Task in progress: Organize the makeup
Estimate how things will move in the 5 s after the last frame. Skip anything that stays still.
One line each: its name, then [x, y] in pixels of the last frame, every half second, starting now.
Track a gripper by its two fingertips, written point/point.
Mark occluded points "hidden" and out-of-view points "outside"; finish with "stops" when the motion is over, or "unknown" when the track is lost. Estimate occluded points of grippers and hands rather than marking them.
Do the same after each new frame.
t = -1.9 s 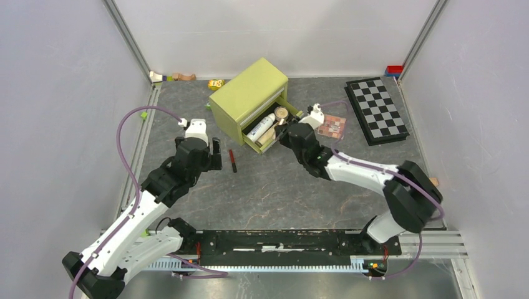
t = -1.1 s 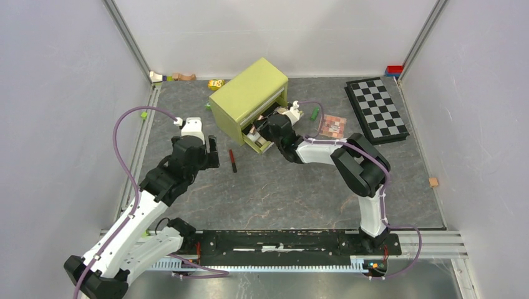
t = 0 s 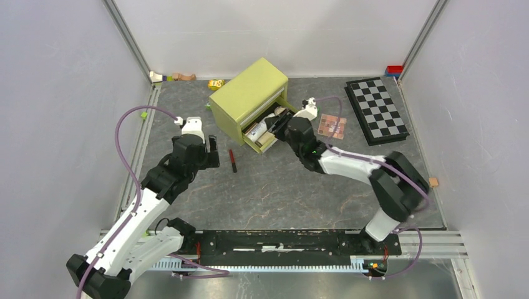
red lip gloss with black cap: [232, 160] [232, 160] [232, 160] [232, 160] [236, 162] [254, 171] [269, 187] [278, 192] [283, 196] [285, 185] [275, 153]
robot's left gripper: [193, 153]/[215, 152] [200, 158]/[222, 154] [212, 161]/[229, 156] [223, 166]/[235, 163] [232, 161]/[234, 160] [255, 174]/[257, 174] [267, 187]/[269, 188] [278, 193]/[279, 194] [284, 197]/[286, 197] [271, 188]/[285, 194] [205, 150]/[229, 149]
robot's right gripper: [267, 119]/[275, 123] [308, 163]/[316, 163] [316, 175]/[325, 175] [315, 180]/[324, 180] [314, 181]/[324, 181] [298, 182]/[310, 180] [284, 186]/[291, 183] [281, 188]/[286, 187] [283, 188]/[285, 188] [287, 183]/[288, 183] [284, 141]/[286, 141]

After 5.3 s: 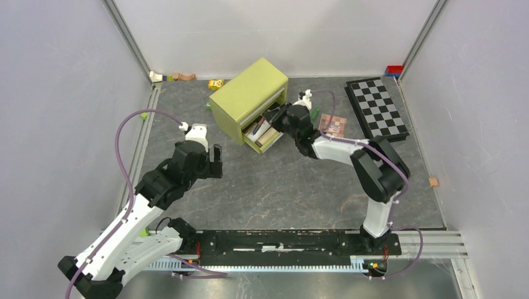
small green tube: [315, 114] [315, 114] [315, 114] hidden [315, 114] [315, 114] [315, 114] [315, 116] [316, 120] [294, 115] [270, 113]
robot's right gripper: [265, 114]/[266, 115] [265, 114]/[266, 116] [262, 109]/[268, 116] [283, 99]/[291, 105] [312, 99]/[325, 102] [309, 108]/[319, 110] [310, 112]/[320, 113] [314, 112]/[317, 112] [317, 112]/[320, 113] [292, 110]/[294, 112] [268, 109]/[270, 112]

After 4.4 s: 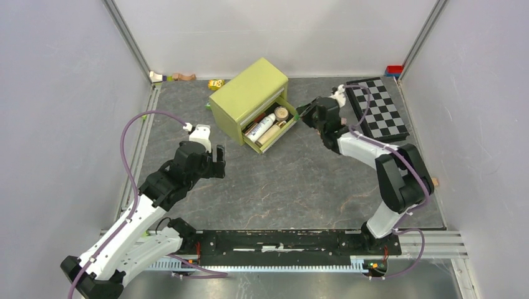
small green tube: [297, 116] [273, 114] [262, 116] [256, 119] stops
pink eyeshadow palette: [331, 126] [331, 126] [331, 126] [331, 126] [331, 126] [331, 126] [331, 126] [331, 126] [332, 129] [336, 149] [334, 169]
robot's right gripper: [299, 109]/[301, 111] [271, 110]/[273, 112] [265, 111]/[268, 115] [265, 110]/[269, 115] [277, 99]/[286, 102] [319, 108]/[341, 110] [333, 110]/[353, 110] [332, 108]/[350, 108] [329, 113]/[346, 113] [331, 136]/[346, 137] [329, 154]/[345, 157]

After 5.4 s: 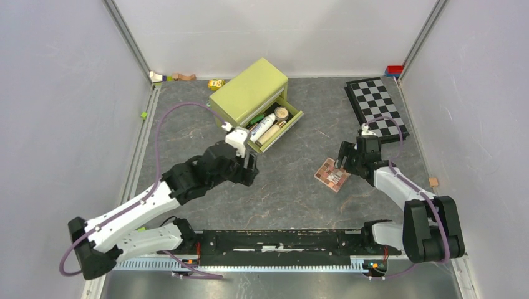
pink eyeshadow palette: [331, 174] [331, 175] [311, 178] [300, 176] [301, 176] [299, 177] [299, 176] stops
robot's left gripper: [239, 162]/[257, 170] [264, 175]/[282, 181] [262, 183]/[279, 187] [268, 181]/[284, 184] [276, 175]/[294, 177] [285, 180]/[297, 180] [285, 180]/[297, 180] [288, 175]/[298, 175] stops
robot's right gripper: [335, 164]/[353, 169] [330, 166]/[346, 169] [310, 179]/[325, 179] [301, 179]/[315, 178] [301, 178]/[314, 177] [301, 181]/[312, 180] [302, 183]/[312, 182] [302, 182]/[312, 181] [301, 180]/[311, 180] stops

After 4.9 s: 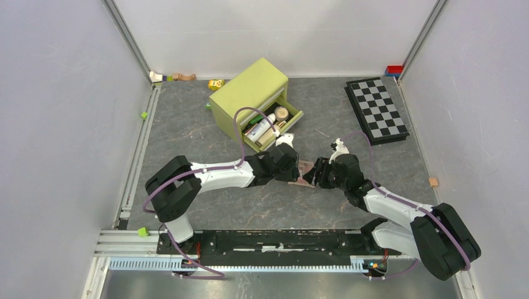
pink eyeshadow palette: [302, 173] [302, 169] [298, 163] [295, 156] [292, 150] [284, 142] [276, 139] [272, 137] [270, 135] [267, 133] [265, 133]
robot's left gripper: [289, 173]/[299, 175] [289, 169]/[299, 171] [287, 167]/[298, 169] [284, 166]/[295, 168] [280, 161]/[291, 163] [271, 152]/[282, 152] [262, 145]/[273, 144] [262, 139]/[272, 138] [264, 127]/[274, 126] [223, 130]/[240, 130] [188, 149]/[207, 149]
robot's right gripper: [302, 177]/[313, 178] [304, 174]/[312, 175] [303, 166]/[311, 167] [301, 157]/[309, 158] [296, 147]/[304, 148] [288, 140]/[296, 140] [274, 126]/[281, 126] [265, 125]/[272, 125] [278, 120]/[287, 120] [282, 136]/[293, 141] [277, 132]/[285, 138]

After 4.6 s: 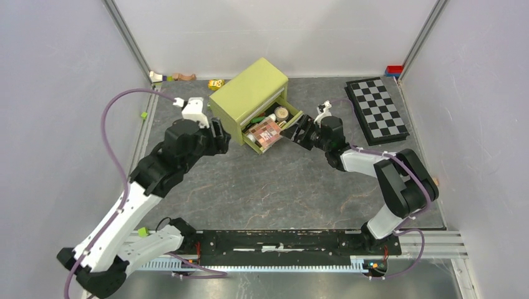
robot's left gripper: [212, 135]/[230, 135] [186, 153]/[205, 153] [181, 156]/[200, 156] [181, 156]/[200, 156] [182, 155]/[201, 155] [181, 155]/[201, 155] [181, 155]/[201, 155] [181, 155]/[201, 155] [201, 139]/[223, 141] [226, 89]/[247, 90] [222, 73]/[241, 72]
robot's right gripper: [281, 133]/[291, 139] [276, 130]/[284, 137] [275, 129]/[281, 135] [274, 128]/[280, 133] [273, 132]/[281, 136] [270, 131]/[276, 132] [267, 131]/[273, 132] [271, 127]/[281, 127] [288, 138]/[298, 139] [293, 144]/[303, 144] [291, 147]/[301, 148]

